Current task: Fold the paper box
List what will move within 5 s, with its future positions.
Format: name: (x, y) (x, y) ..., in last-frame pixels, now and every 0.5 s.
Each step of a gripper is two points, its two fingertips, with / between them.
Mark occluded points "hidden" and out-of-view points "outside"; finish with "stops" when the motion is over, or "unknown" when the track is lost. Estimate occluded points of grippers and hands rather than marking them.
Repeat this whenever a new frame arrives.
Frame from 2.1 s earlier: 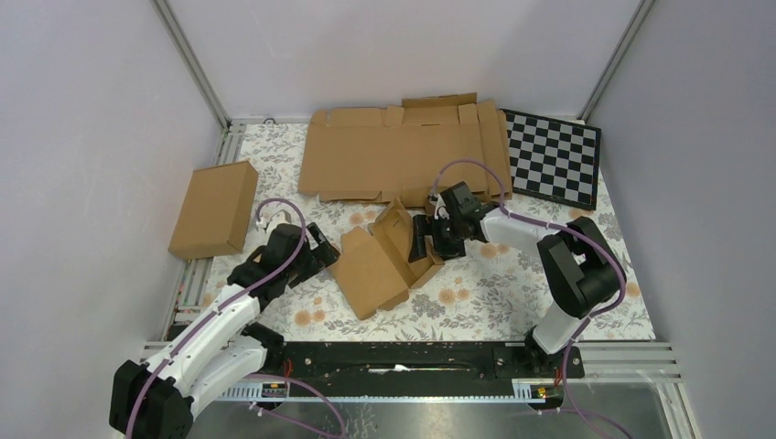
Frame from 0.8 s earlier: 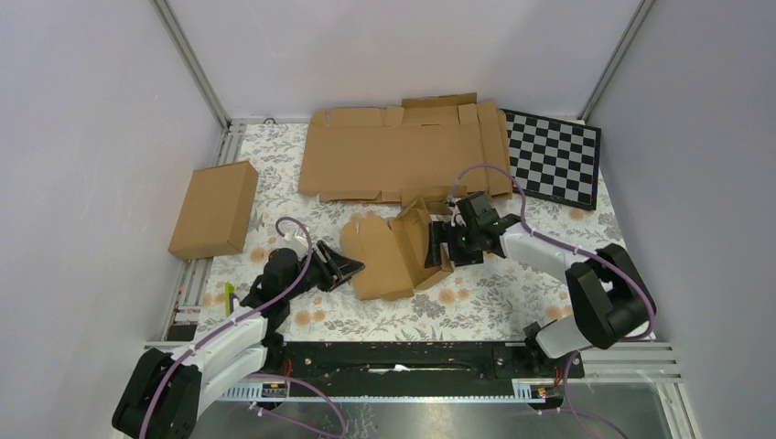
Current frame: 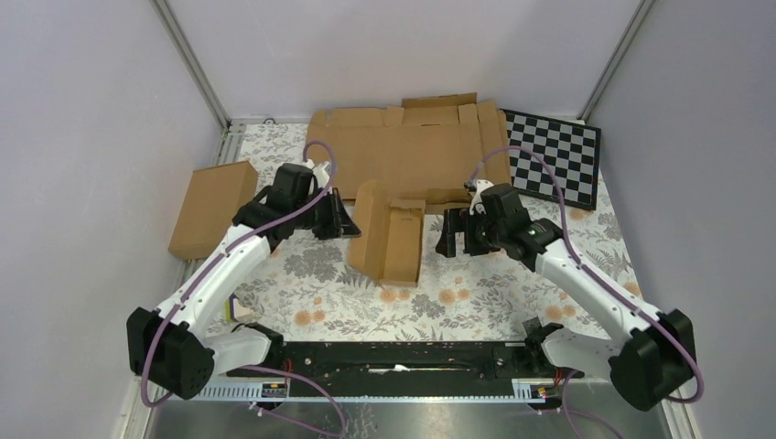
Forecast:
brown cardboard box being folded: (387, 236) (393, 270) (404, 269) (417, 268) (434, 264) (432, 263) (430, 264) (428, 261) (422, 246) stops
robot's left gripper: (360, 233)/(360, 233) (372, 252)/(372, 252) (396, 242)/(396, 242) (402, 247)/(403, 247) (423, 240)/(424, 240) (420, 239)/(420, 239) (418, 242)/(418, 243) (405, 212)/(418, 225) (349, 211)/(380, 218) (357, 264)/(386, 260) (358, 271)/(381, 265)
robot's right gripper: (438, 249)/(467, 245) (442, 260)/(470, 257) (452, 265)/(480, 265) (449, 265)/(476, 265) (453, 261)/(483, 262) (466, 260)/(485, 261) (461, 261)/(486, 260) (472, 258)/(473, 258) (471, 258)/(471, 258) (469, 260)/(469, 260) (466, 263)/(466, 263)

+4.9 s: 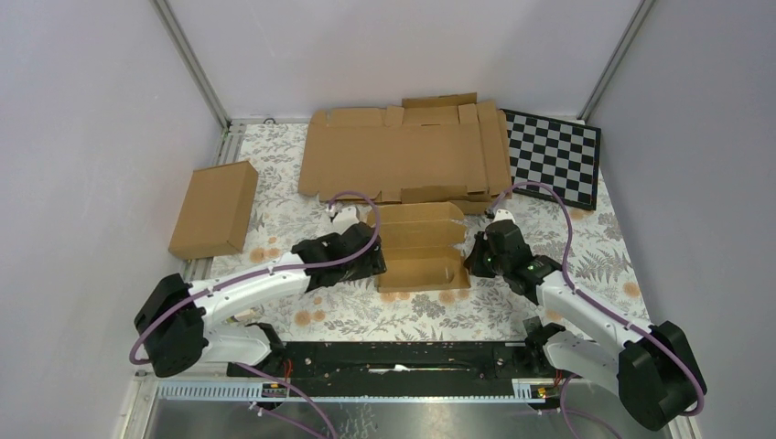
brown cardboard box being folded: (420, 247) (416, 247) (406, 240) stops
robot's left gripper: (358, 269)/(382, 263) (365, 276)/(378, 272) (366, 272)/(367, 272) stops
robot's right gripper: (466, 263)/(466, 263) (465, 263)/(465, 263) (456, 266)/(478, 269) (448, 262)/(473, 266) (450, 267)/(473, 272) (458, 257)/(470, 259) (442, 257)/(459, 259) (439, 265)/(457, 267) (431, 266)/(449, 270) (433, 269)/(454, 273) (439, 271)/(457, 274)

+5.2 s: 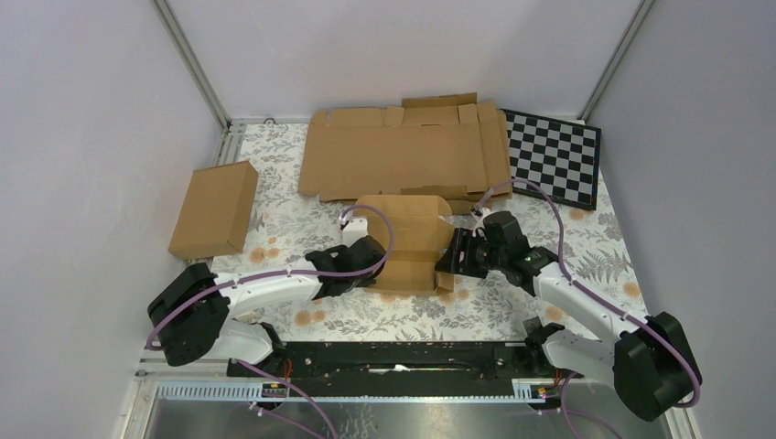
robot's left gripper: (366, 272)/(366, 272) (366, 274)/(367, 274) (368, 275)/(369, 275) (369, 274)/(369, 274) (368, 274)/(369, 274) (371, 272)/(372, 271) (362, 270)/(381, 268) (351, 248)/(381, 246) (337, 234)/(360, 230) (347, 226)/(366, 225) (359, 232)/(364, 232)
robot's right gripper: (436, 267)/(452, 270) (429, 268)/(448, 273) (428, 267)/(442, 271) (430, 281)/(442, 282) (436, 274)/(446, 272) (442, 269)/(452, 267) (437, 265)/(455, 262) (432, 258)/(461, 251) (439, 220)/(471, 217) (427, 214)/(455, 206) (433, 221)/(450, 217)

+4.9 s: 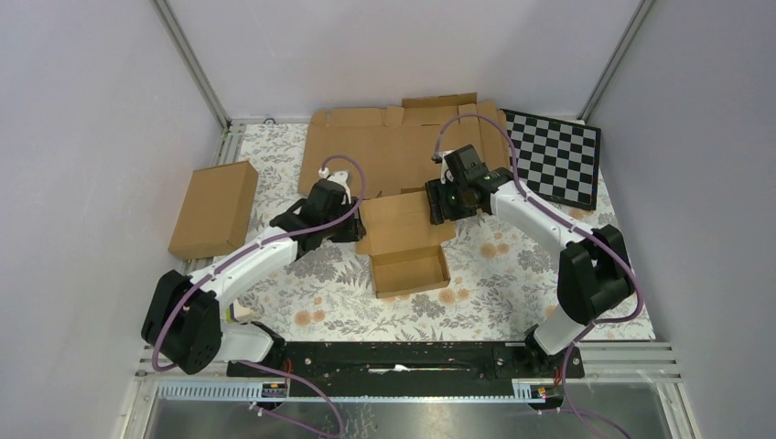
brown cardboard box being folded: (406, 243) (404, 237) (403, 231) (403, 230) (402, 240) (404, 246) (408, 252) (409, 253) (411, 256) (421, 268) (420, 270)
robot's left gripper: (356, 232)/(364, 232) (366, 223)/(366, 223) (367, 218)/(367, 219) (365, 224)/(366, 224) (366, 231)/(366, 231) (371, 236)/(371, 236) (360, 256)/(387, 258) (363, 213)/(398, 226) (396, 218)/(415, 235) (406, 229)/(407, 230) (405, 232)/(405, 232)
robot's right gripper: (432, 221)/(451, 216) (439, 218)/(443, 217) (440, 217)/(440, 217) (436, 215)/(436, 215) (437, 229)/(437, 229) (440, 236)/(440, 236) (441, 238)/(441, 238) (440, 239)/(440, 239) (441, 240)/(441, 240) (431, 241)/(451, 235) (448, 269)/(477, 267)

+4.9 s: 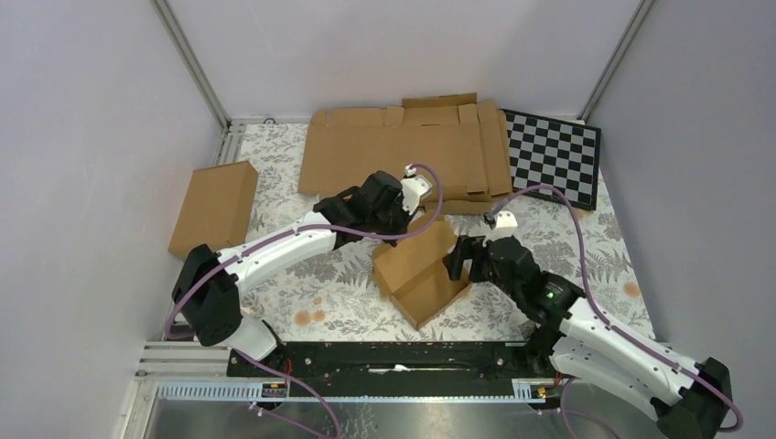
brown cardboard box being folded: (421, 270) (417, 266) (418, 251) (414, 240) (411, 236) (411, 235) (411, 234) (410, 230) (407, 230) (400, 227) (396, 224)
robot's left gripper: (405, 232)/(406, 232) (402, 232)/(402, 232) (411, 222)/(412, 222) (398, 198)/(419, 216) (349, 202)/(383, 213) (351, 221)/(381, 226) (367, 231)/(381, 232) (369, 231)/(374, 232) (355, 229)/(372, 229) (356, 231)/(370, 232) (331, 215)/(359, 218)
robot's right gripper: (444, 259)/(473, 255) (442, 288)/(472, 289) (411, 286)/(432, 289) (409, 253)/(437, 249) (443, 206)/(473, 206) (430, 197)/(453, 189) (434, 202)/(442, 199) (433, 203)/(434, 202) stops

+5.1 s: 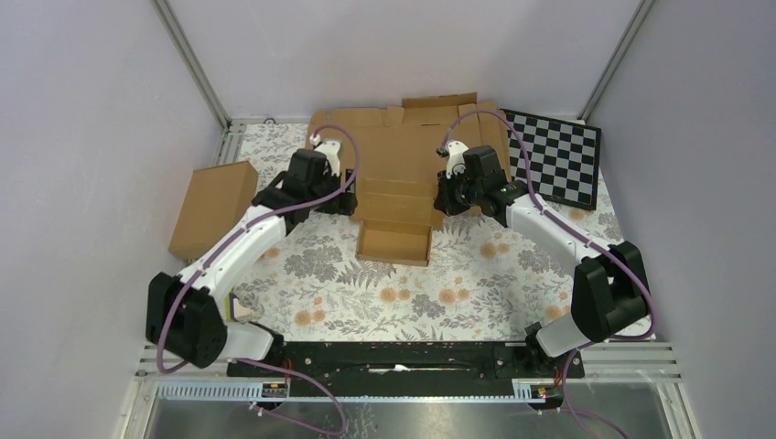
brown cardboard box being folded: (395, 223) (395, 224) (394, 227) (396, 233) (400, 243) (403, 252) (405, 262) (404, 273) (402, 274) (399, 273) (394, 272)
robot's left gripper: (331, 199)/(356, 203) (356, 200)/(364, 203) (362, 200)/(363, 200) (363, 220)/(363, 220) (366, 233)/(367, 233) (370, 235)/(370, 236) (374, 239)/(375, 239) (373, 251)/(374, 251) (362, 254)/(377, 258) (356, 261)/(374, 262) (376, 293)/(376, 293)
robot's right gripper: (435, 205)/(436, 205) (435, 205)/(436, 205) (434, 204)/(434, 204) (432, 220)/(432, 220) (432, 229)/(437, 228) (413, 237)/(445, 225) (405, 256)/(427, 238) (411, 273)/(425, 260) (416, 276)/(422, 270) (417, 276)/(425, 269) (403, 288)/(422, 270)

